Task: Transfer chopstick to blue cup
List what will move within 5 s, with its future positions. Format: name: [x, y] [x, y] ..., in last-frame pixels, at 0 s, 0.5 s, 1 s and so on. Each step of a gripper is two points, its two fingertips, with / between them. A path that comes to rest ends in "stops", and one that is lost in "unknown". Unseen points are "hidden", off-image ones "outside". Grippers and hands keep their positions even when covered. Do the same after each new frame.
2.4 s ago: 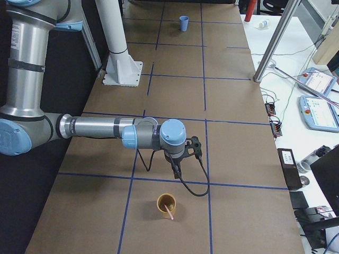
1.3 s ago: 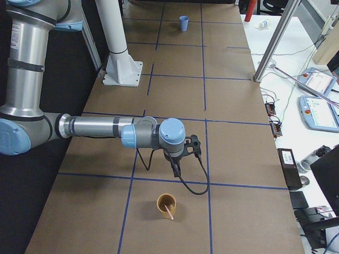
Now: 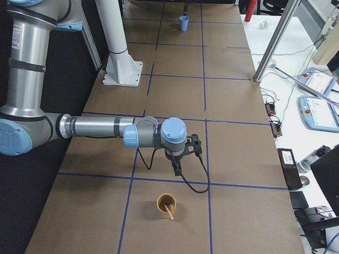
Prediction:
blue cup: [184, 23] [187, 26] [190, 30] [190, 39] [186, 57] [184, 69] stops
robot's left gripper: [186, 11]/[185, 16] [185, 16]/[184, 20] [188, 22]/[188, 23] [189, 38]/[189, 38] [182, 62]/[183, 62] [184, 63]/[184, 64] [183, 64]/[184, 65] [181, 56]/[184, 59] [184, 41]/[187, 44] [185, 37]/[187, 41] [186, 35]/[188, 39]
robot's right gripper: [173, 153]/[177, 171] [173, 153]/[177, 171] [172, 153]/[176, 171] [173, 152]/[177, 170] [173, 152]/[177, 169] [172, 152]/[177, 170] [172, 152]/[176, 170] [173, 153]/[177, 170] [171, 159]/[178, 176] [170, 170]/[181, 185] [176, 189]/[191, 202]

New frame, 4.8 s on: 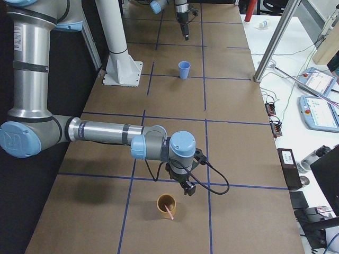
tan cup: [166, 205] [166, 205] [166, 205] [168, 205] [179, 202] [189, 200] [190, 197] stops
pink chopstick: [168, 212] [168, 212] [168, 212] [169, 211] [174, 208] [178, 205] [180, 178] [183, 150] [186, 121] [189, 92] [190, 68]
robot's left gripper: [185, 37]/[188, 40] [188, 32]/[190, 36] [191, 26]/[192, 31] [191, 25]/[192, 30] [191, 25]/[192, 30] stops
robot's right gripper: [173, 178]/[186, 192] [175, 195]/[190, 209] [169, 204]/[184, 217] [164, 212]/[176, 224] [167, 216]/[173, 221] [172, 210]/[174, 211] [173, 188]/[175, 189] [175, 156]/[176, 157] [189, 119]/[190, 121] [189, 85]/[190, 87] [181, 65]/[181, 66]

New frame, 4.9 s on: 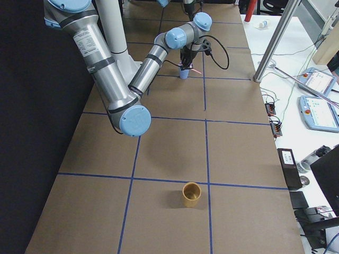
pink chopstick: [191, 69] [188, 66] [184, 63] [181, 60] [181, 62] stops
robot's left gripper: [192, 23]/[194, 29] [193, 24]/[194, 29] [192, 24]/[194, 29] [192, 24]/[194, 29] [192, 24]/[194, 29] [192, 24]/[194, 29] [192, 23]/[194, 29] [193, 19]/[193, 25] [196, 7]/[194, 13] outside outside
robot's right gripper: [182, 68]/[182, 69] [178, 56]/[178, 57] [176, 51]/[176, 52] [170, 49]/[169, 50] [169, 52]/[169, 53] [173, 50]/[172, 54] [181, 46]/[177, 56] [195, 51]/[189, 63] [200, 77]/[197, 92] [200, 115]/[201, 132] [189, 151]/[194, 169]

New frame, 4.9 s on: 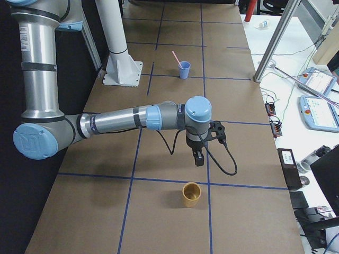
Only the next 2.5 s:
robot's right gripper: [193, 144]/[197, 163] [181, 158]/[185, 177] [178, 159]/[182, 178] [178, 158]/[182, 177] [179, 152]/[184, 171] [182, 149]/[187, 167]

